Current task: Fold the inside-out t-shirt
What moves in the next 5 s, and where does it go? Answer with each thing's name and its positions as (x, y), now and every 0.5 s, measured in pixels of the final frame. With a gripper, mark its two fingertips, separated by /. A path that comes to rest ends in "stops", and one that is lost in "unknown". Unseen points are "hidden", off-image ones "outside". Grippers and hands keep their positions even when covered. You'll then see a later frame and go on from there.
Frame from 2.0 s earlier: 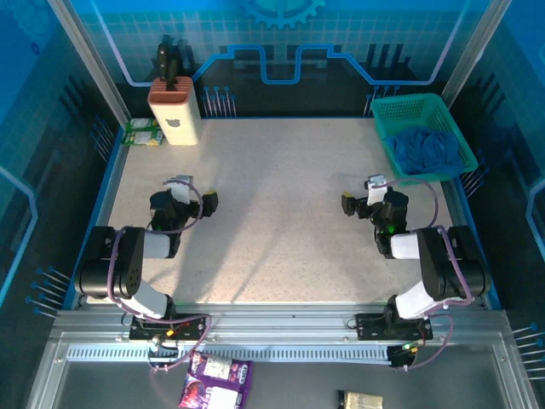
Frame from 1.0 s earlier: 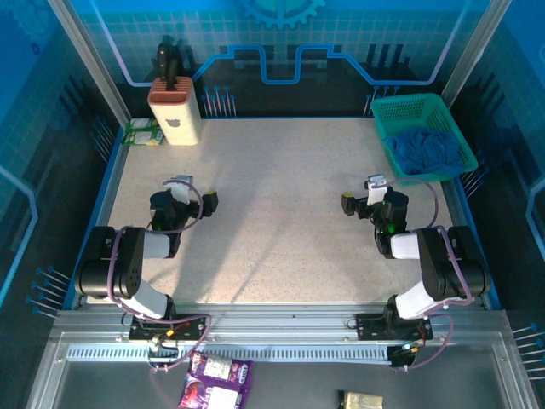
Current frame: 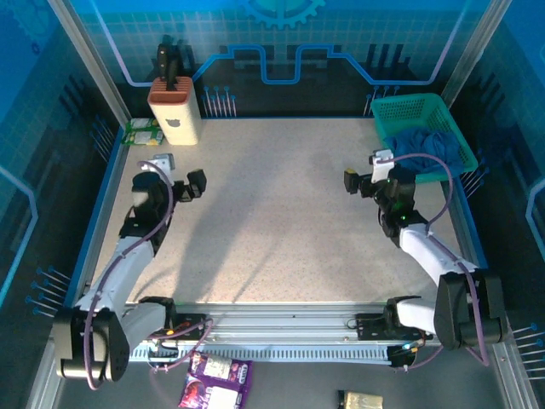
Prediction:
blue t-shirt: (424, 152) (424, 152) (424, 152) (423, 150) (402, 134) (305, 177) (281, 211) (286, 222) stops
robot's left gripper: (169, 174)/(199, 171) (170, 177)/(201, 175) (172, 185)/(202, 184) (173, 186)/(202, 184) (176, 182)/(204, 180) (191, 182)/(217, 179) (205, 191)/(229, 189) (223, 201)/(246, 200) (231, 210)/(254, 210) (240, 220)/(260, 220) (222, 221)/(240, 218)
robot's right gripper: (350, 170)/(381, 165) (376, 131)/(401, 138) (386, 138)/(401, 144) (403, 132)/(404, 133) (385, 55)/(386, 55) (313, 65)/(314, 65) (316, 123)/(317, 123) (370, 184)/(371, 184) (365, 187)/(366, 187) (371, 192)/(371, 192) (371, 192)/(372, 192)

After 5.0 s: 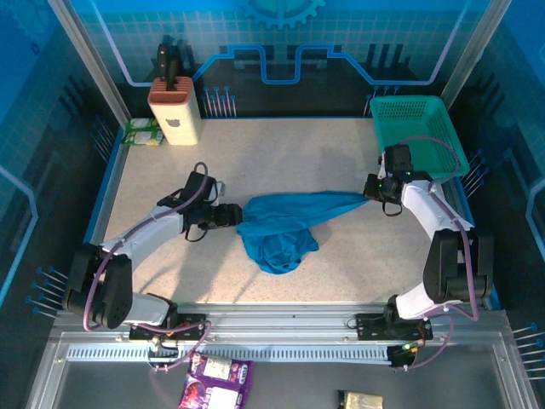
blue t-shirt: (288, 224) (288, 224) (266, 193) (213, 115) (284, 190) (289, 204) stops
robot's left gripper: (222, 221)/(240, 218) (239, 225)/(248, 222) (230, 186)/(230, 186) (172, 62)/(172, 62) (235, 230)/(235, 230) (229, 239)/(230, 238) (224, 237)/(225, 236) (221, 234)/(222, 234) (220, 234)/(222, 233) (220, 235)/(222, 234) (219, 227)/(226, 225)
robot's right gripper: (371, 192)/(372, 192) (370, 192)/(371, 193) (359, 188)/(360, 188) (331, 122)/(331, 122) (374, 185)/(379, 186) (321, 208)/(330, 207) (297, 242)/(307, 229) (298, 231)/(299, 230) (300, 223)/(300, 222) (300, 225)/(300, 224) (299, 215)/(300, 214)

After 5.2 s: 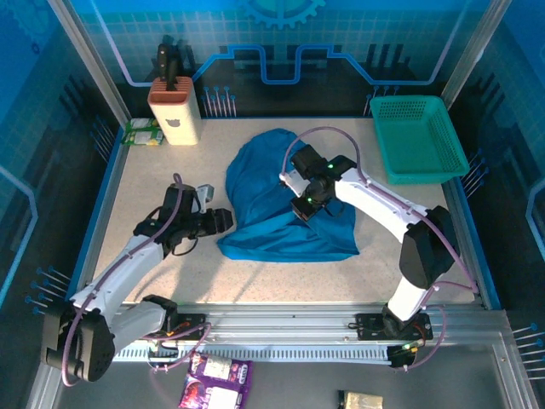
robot's left gripper: (221, 221)/(232, 219) (241, 196)/(256, 204) (273, 200)/(285, 220) (289, 199)/(294, 209) (301, 180)/(301, 180) (298, 174)/(299, 174) (308, 184)/(308, 184) (329, 193)/(329, 193) (309, 168)/(309, 168) (246, 153)/(246, 153) (244, 174)/(244, 174)
robot's right gripper: (300, 213)/(300, 212) (303, 204)/(303, 204) (303, 202)/(303, 202) (303, 200)/(304, 200) (316, 202)/(321, 202) (282, 241)/(282, 241) (283, 191)/(284, 191) (267, 178)/(277, 179) (271, 197)/(288, 197) (298, 219)/(299, 219) (288, 185)/(288, 185)

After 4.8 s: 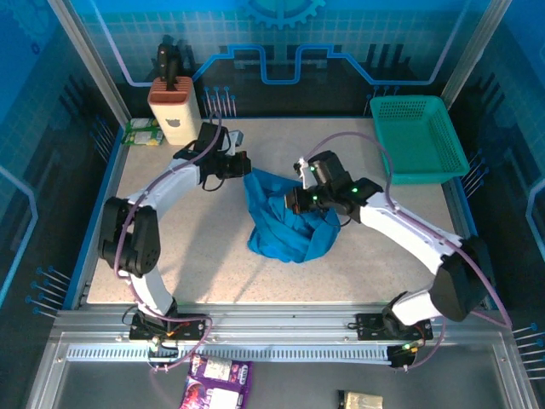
blue t-shirt: (290, 217) (288, 196) (296, 199) (302, 216) (302, 216) (302, 216) (302, 216) (311, 196) (310, 188) (299, 210) (296, 216)
robot's left gripper: (249, 168)/(249, 168) (225, 186)/(225, 186) (217, 179)/(218, 179) (225, 174)/(234, 171) (259, 201)/(272, 201) (295, 221)/(307, 228) (301, 224)/(307, 231) (291, 234)/(291, 234) (238, 186)/(238, 186) (233, 202)/(243, 202) (229, 211)/(241, 209)
robot's right gripper: (287, 202)/(288, 201) (316, 165)/(317, 165) (342, 171)/(342, 171) (332, 176)/(333, 176) (327, 175)/(328, 175) (326, 174)/(326, 174) (325, 174)/(326, 174) (342, 146)/(343, 146) (390, 144)/(390, 144) (364, 191)/(377, 194) (314, 212)/(333, 209)

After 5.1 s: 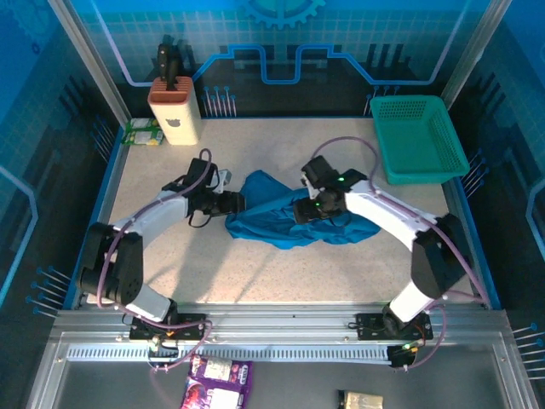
blue t-shirt: (296, 216) (295, 215) (295, 212) (299, 200) (294, 189) (265, 170) (276, 186) (287, 202) (290, 202) (295, 192) (295, 203)
robot's left gripper: (230, 208)/(243, 207) (238, 192)/(251, 192) (245, 194)/(245, 194) (209, 145)/(209, 145) (198, 133)/(198, 132) (169, 83)/(169, 82) (262, 126)/(272, 126) (249, 187)/(265, 186) (250, 212)/(254, 211) (187, 155)/(187, 155) (214, 172)/(215, 171)
robot's right gripper: (301, 217)/(323, 212) (304, 217)/(309, 214) (313, 194)/(314, 194) (352, 160)/(353, 159) (370, 178)/(371, 178) (364, 172)/(365, 172) (346, 208)/(347, 208) (342, 212)/(343, 212) (342, 210)/(342, 210) (378, 165)/(379, 165) (369, 195)/(370, 195)

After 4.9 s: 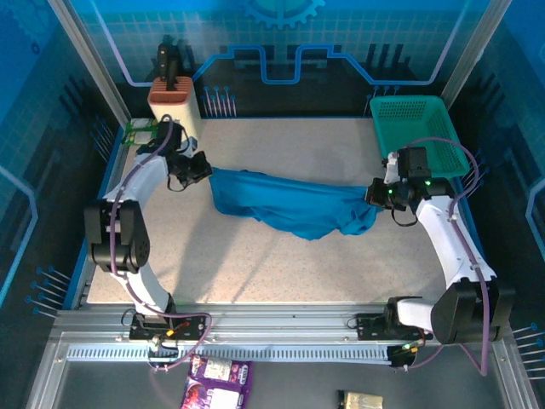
blue t-shirt: (295, 203) (299, 205) (299, 205) (299, 205) (298, 205) (296, 200) (295, 193) stops
robot's left gripper: (210, 174)/(210, 174) (204, 172)/(212, 170) (224, 182)/(235, 181) (226, 202)/(234, 202) (218, 201)/(218, 201) (191, 131)/(191, 130) (159, 93)/(160, 93) (212, 140)/(212, 140) (212, 141)/(212, 141) (211, 147)/(211, 147) (210, 147)/(210, 147)
robot's right gripper: (369, 196)/(370, 196) (369, 194)/(370, 194) (368, 196)/(369, 196) (367, 198)/(368, 198) (370, 198)/(370, 198) (382, 150)/(383, 151) (398, 116)/(399, 117) (370, 155)/(380, 158) (352, 181)/(364, 183) (342, 190)/(356, 191) (336, 180)/(347, 178)

